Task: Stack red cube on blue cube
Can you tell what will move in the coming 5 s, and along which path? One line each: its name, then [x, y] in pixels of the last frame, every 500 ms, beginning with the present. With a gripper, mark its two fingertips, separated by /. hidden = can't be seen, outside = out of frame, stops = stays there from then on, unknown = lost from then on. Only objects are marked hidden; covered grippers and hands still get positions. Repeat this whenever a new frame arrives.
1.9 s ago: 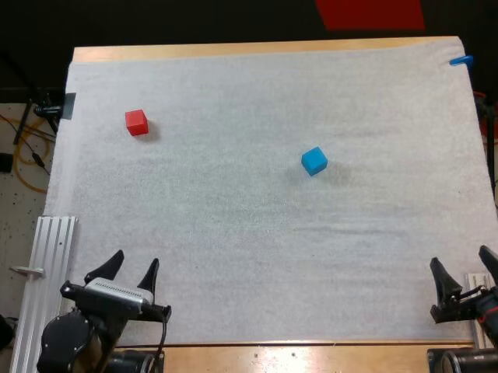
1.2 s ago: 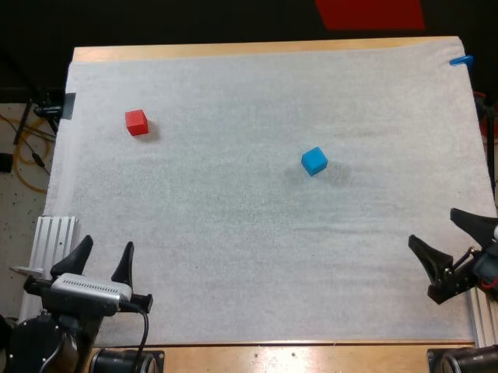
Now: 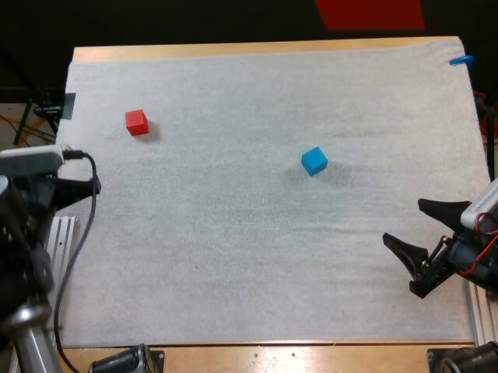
red cube: [137, 123] [137, 123] [137, 123] [137, 123] [137, 123] [137, 123] [137, 126] [133, 135] [129, 148] [128, 152] [128, 152]
robot's left gripper: [53, 158]/[53, 158] [89, 134]/[89, 134] [109, 119]/[109, 119] [121, 104]/[121, 104] [133, 92]/[133, 92] [137, 96]/[137, 96] [137, 98]/[137, 98] [131, 114]/[131, 114] [127, 131]/[127, 131] [84, 115]/[84, 115] [92, 126]/[92, 126]
robot's right gripper: [386, 242]/[416, 201] [386, 242]/[416, 201] [386, 242]/[416, 201] [386, 242]/[416, 201] [388, 240]/[418, 200] [387, 239]/[417, 199] [385, 237]/[415, 198] [385, 235]/[415, 195] [385, 229]/[416, 189] stops

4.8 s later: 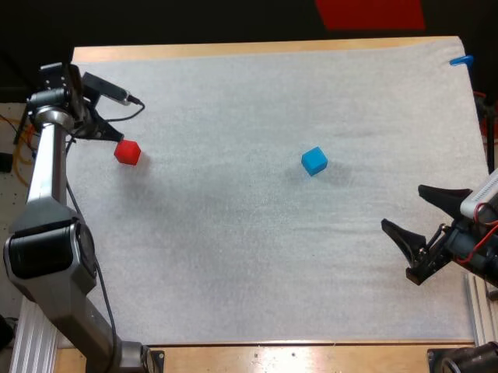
red cube: [128, 152] [128, 152] [134, 154] [141, 156] [170, 169] [197, 182] [216, 197] [224, 203] stops
robot's left gripper: [90, 120]/[90, 120] [96, 134]/[96, 134] [110, 136]/[110, 136] [133, 145]/[133, 145] [156, 152]/[156, 152] [197, 171]/[197, 171] [218, 190]/[218, 190] [202, 184]/[202, 184] [181, 207]/[181, 207] [161, 242]/[161, 242] [163, 257]/[164, 258]
robot's right gripper: [385, 228]/[416, 187] [385, 227]/[416, 187] [385, 227]/[416, 187] [385, 227]/[416, 187] [385, 225]/[416, 185] [385, 225]/[416, 185] [385, 225]/[416, 185] [379, 220]/[410, 182] [358, 207]/[386, 168] [302, 221]/[321, 180] [265, 197]/[282, 159]

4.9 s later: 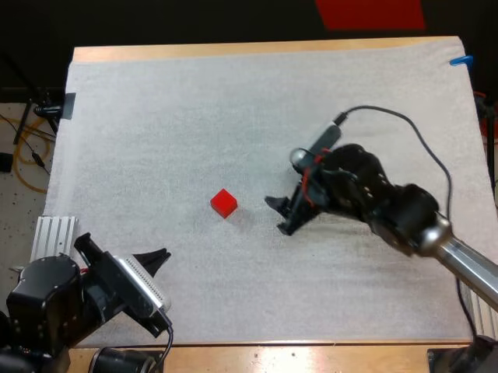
red cube: [224, 203] [224, 203] [224, 203] [224, 203] [225, 200] [227, 167] [279, 125] [312, 124] [316, 143] [315, 147] [315, 152]
robot's left gripper: [163, 256]/[163, 256] [153, 250]/[174, 269] [153, 250]/[174, 269] [153, 251]/[174, 269] [153, 251]/[174, 270] [153, 251]/[174, 270] [153, 245]/[175, 264] stops
robot's right gripper: [273, 203]/[290, 165] [232, 191]/[246, 155] [211, 199]/[223, 165] [219, 210]/[231, 178] [222, 206]/[230, 186] [216, 181]/[226, 161] [272, 136]/[287, 118] [307, 129]/[324, 113] [310, 150]/[327, 136] [307, 155]/[323, 141] [304, 161]/[329, 139]

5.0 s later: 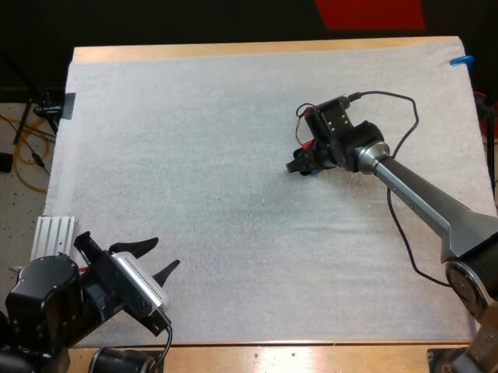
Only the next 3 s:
robot's left gripper: [153, 245]/[175, 264] [154, 235]/[176, 254] [135, 163]/[160, 172] [126, 164]/[151, 172] [112, 205]/[141, 217] [95, 263]/[126, 269] [102, 278]/[131, 282]
robot's right gripper: [304, 161]/[329, 139] [309, 132]/[338, 106] [388, 84]/[429, 65] [483, 87]/outside [475, 182]/outside [466, 237]/outside [461, 264]/outside

